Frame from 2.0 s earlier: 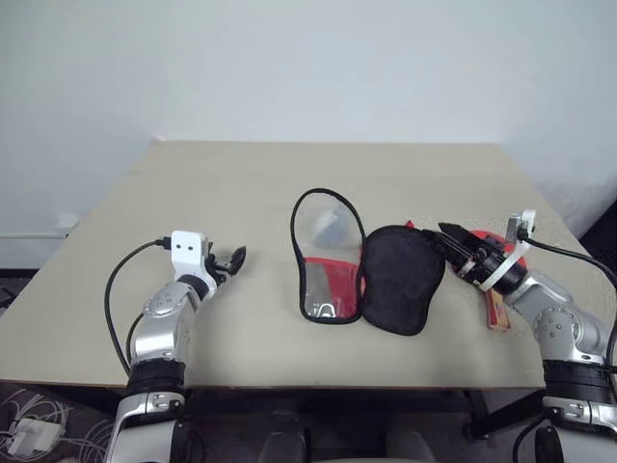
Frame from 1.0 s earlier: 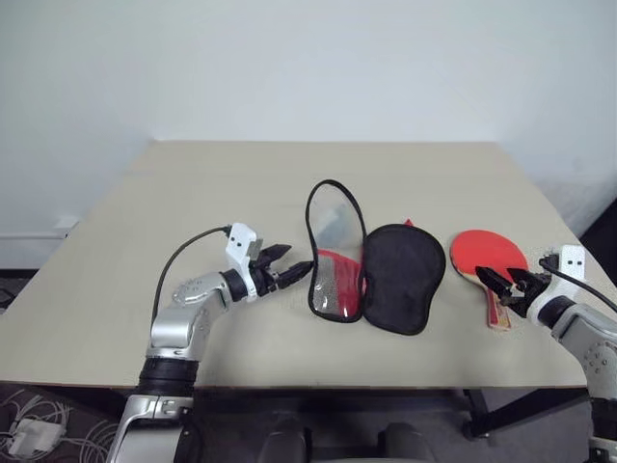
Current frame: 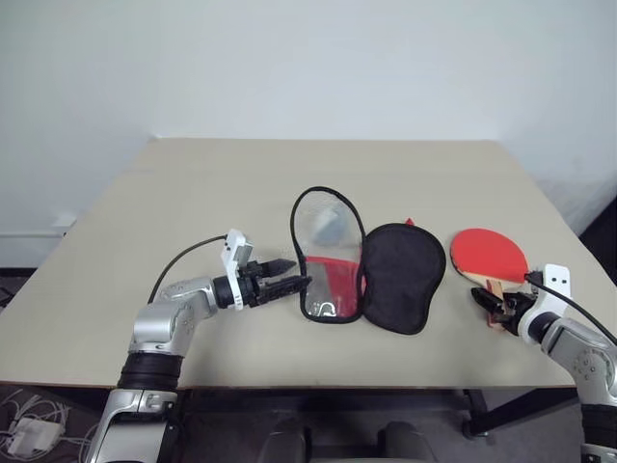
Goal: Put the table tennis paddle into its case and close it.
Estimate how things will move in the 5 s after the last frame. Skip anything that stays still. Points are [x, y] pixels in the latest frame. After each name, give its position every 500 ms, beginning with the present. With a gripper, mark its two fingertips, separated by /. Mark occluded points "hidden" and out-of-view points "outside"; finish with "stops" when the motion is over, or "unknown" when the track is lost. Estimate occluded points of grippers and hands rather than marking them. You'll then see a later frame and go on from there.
red table tennis paddle: [490, 266] [478, 263] [467, 233] [412, 240] [396, 258] [419, 256] [415, 254] [410, 254] [407, 257] [406, 263] [406, 263]
red and black paddle case: [365, 266] [365, 266] [364, 266] [364, 266] [364, 266] [364, 266] [364, 266] [364, 266] [365, 266] [368, 266] [387, 268]
left gripper: [312, 279]/[297, 263] [313, 279]/[297, 263] [316, 281]/[300, 266] [321, 284]/[304, 269] [322, 286]/[306, 271] [322, 287]/[306, 273] [323, 287]/[306, 274] [321, 287]/[305, 273] [320, 284]/[304, 270] [324, 279]/[307, 265] [370, 260]/[355, 253]
right gripper: [471, 289]/[501, 292] [479, 290]/[494, 288] [465, 264]/[478, 264] [411, 273]/[424, 273] [396, 290]/[410, 290] [416, 292]/[429, 291] [412, 290]/[426, 289] [407, 289]/[421, 287] [405, 284]/[420, 284] [410, 269]/[429, 274] [458, 209]/[472, 215]

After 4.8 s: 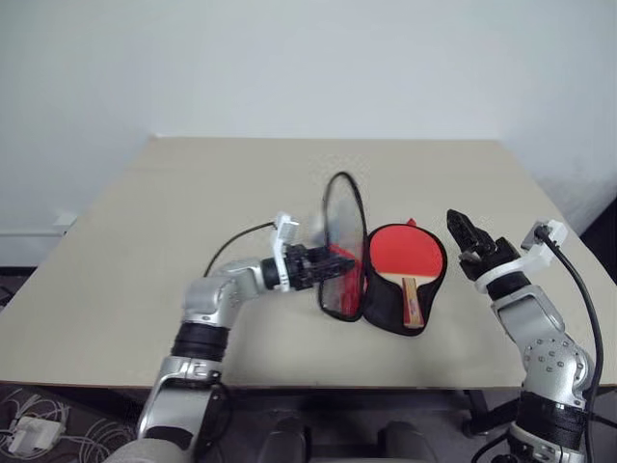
red table tennis paddle: [407, 263] [406, 262] [407, 263] [408, 263] [405, 271] [389, 292] [373, 308] stops
red and black paddle case: [378, 264] [401, 274] [403, 274] [405, 275] [402, 283] [384, 305] [366, 322] stops
blue and white plush zipper charm: [330, 226] [330, 226] [330, 226] [330, 226] [329, 227] [331, 236] [334, 243] stops
left gripper: [356, 262]/[340, 253] [392, 258]/[376, 254] [398, 278]/[383, 272] [401, 295]/[389, 288] [394, 310]/[382, 304] [368, 335]/[358, 328] [333, 344]/[325, 338] [342, 319]/[332, 308] [380, 306]/[370, 283] [374, 327]/[367, 297] [375, 327]/[368, 298]
right gripper: [449, 210]/[465, 217] [472, 206]/[484, 212] [452, 221]/[467, 230] [440, 233]/[461, 245] [456, 229]/[484, 243] [460, 230]/[489, 243] [459, 232]/[489, 244] [453, 225]/[482, 236] [443, 213]/[472, 222] [419, 213]/[447, 218] [352, 233]/[377, 229]

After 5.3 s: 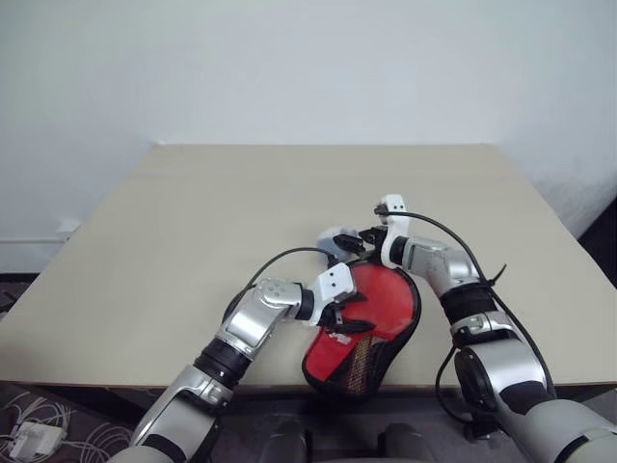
blue and white plush zipper charm: [336, 245] [334, 245] [371, 242] [423, 245] [445, 290] [456, 334] [420, 373] [404, 390] [385, 399] [367, 409] [370, 414]
left gripper: [376, 326]/[368, 298] [377, 323]/[367, 296] [377, 324]/[368, 297] [379, 325]/[369, 297] [381, 326]/[371, 298] [382, 327]/[372, 299] [382, 328]/[372, 300] [376, 319]/[365, 294] [365, 305]/[353, 284] [355, 291]/[341, 274] [365, 310]/[354, 289]
right gripper: [333, 238]/[359, 232] [323, 244]/[341, 237] [369, 239]/[382, 233] [425, 242]/[435, 236] [445, 288]/[454, 283] [455, 335]/[462, 329] [423, 385]/[431, 373] [412, 403]/[419, 388] [396, 410]/[402, 393] [380, 418]/[386, 398] [382, 421]/[387, 401]

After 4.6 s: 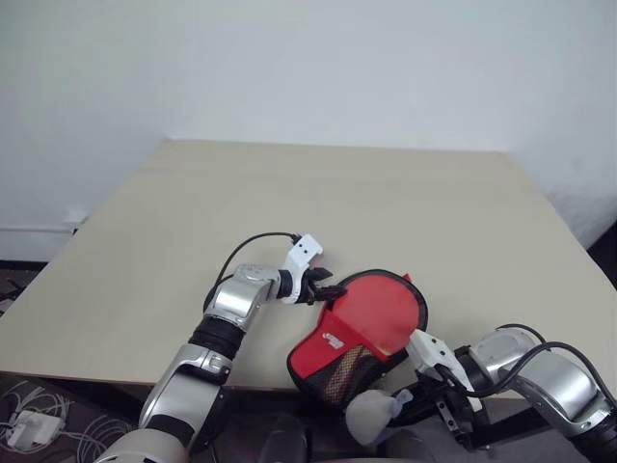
red table tennis paddle: [371, 322] [370, 323] [368, 323] [368, 323] [368, 323] [368, 323] [366, 322] [362, 323] [358, 323] [360, 315] [375, 274]
red and black paddle case: [361, 336] [359, 336] [357, 336] [356, 336] [357, 336] [357, 335] [355, 335] [351, 336] [347, 338] [350, 328] [370, 279]
blue and white plush zipper charm: [373, 416] [369, 413] [362, 417] [354, 431] [349, 446] [346, 446] [346, 430] [343, 417] [343, 418] [346, 409] [355, 365]
left gripper: [348, 289]/[334, 274] [369, 315]/[359, 293] [381, 331]/[375, 303] [378, 329]/[372, 302] [375, 327]/[368, 301] [374, 327]/[366, 300] [370, 320]/[361, 294] [353, 313]/[343, 289] [333, 313]/[323, 291] [329, 312]/[319, 291] [322, 309]/[313, 289]
right gripper: [385, 423]/[390, 403] [381, 420]/[386, 401] [376, 423]/[378, 402] [373, 439]/[371, 417] [373, 456]/[369, 436] [359, 438]/[352, 404] [339, 355]/[345, 313] [353, 284]/[378, 264] [379, 284]/[398, 274] [389, 278]/[399, 272] [409, 247]/[415, 241]

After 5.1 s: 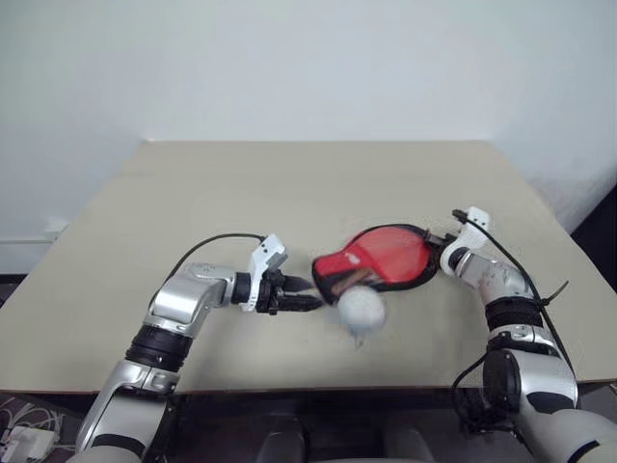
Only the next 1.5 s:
blue and white plush zipper charm: [362, 312] [364, 305] [366, 298] [369, 295]
right gripper: [423, 240]/[429, 233] [414, 223]/[427, 220] [404, 206]/[424, 207] [374, 228]/[392, 219]

